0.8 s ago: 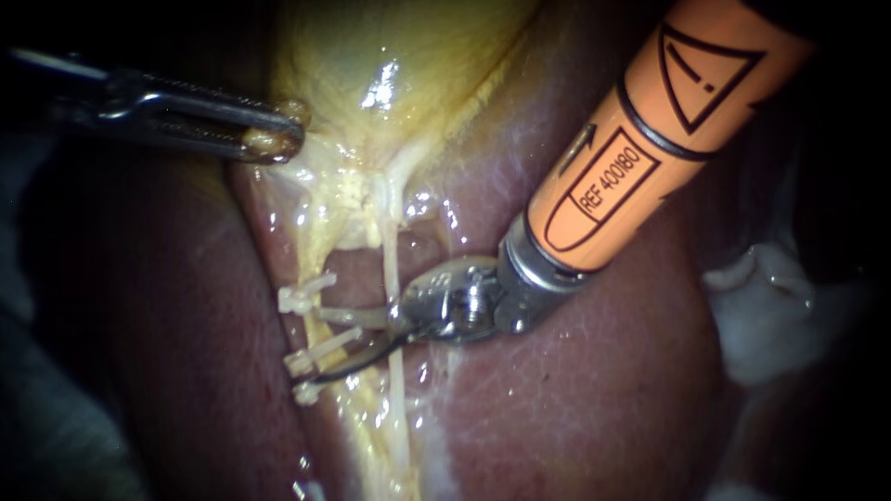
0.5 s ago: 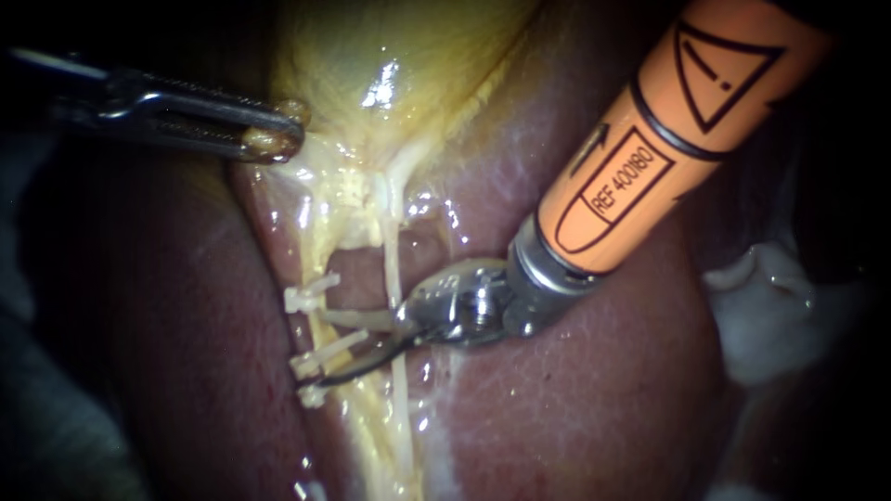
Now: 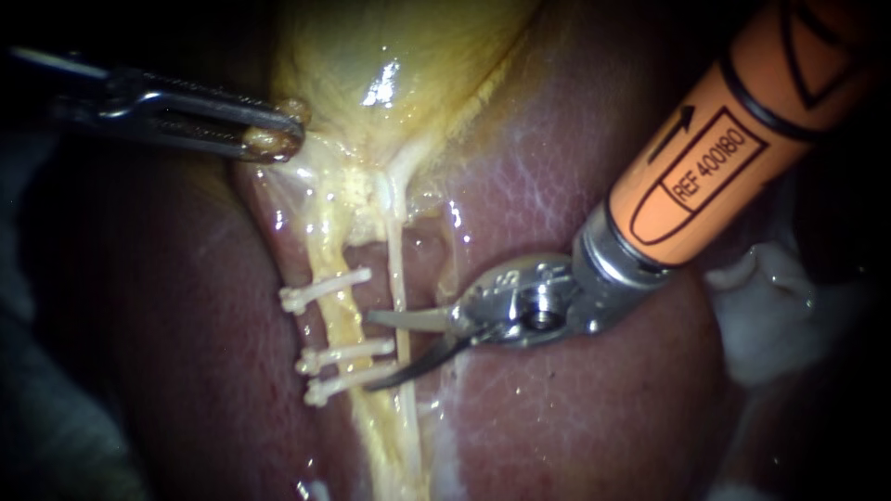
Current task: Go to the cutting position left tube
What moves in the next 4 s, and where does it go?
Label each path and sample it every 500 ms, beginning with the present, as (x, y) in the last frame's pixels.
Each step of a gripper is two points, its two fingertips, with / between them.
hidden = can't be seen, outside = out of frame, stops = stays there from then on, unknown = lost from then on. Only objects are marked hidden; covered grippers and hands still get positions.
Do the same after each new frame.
yellowish tube with white clips: (343, 328) (343, 328) (343, 328) (343, 328) (343, 328) (343, 328) (340, 328) (330, 331) (324, 334)
right gripper: (366, 316)/(361, 388) (377, 310)/(376, 384) (380, 300)/(381, 367) (383, 291)/(386, 350) (368, 296)/(376, 350) (326, 314)/(332, 372) (269, 320)/(283, 374) (248, 327)/(259, 384) (232, 324)/(249, 387)

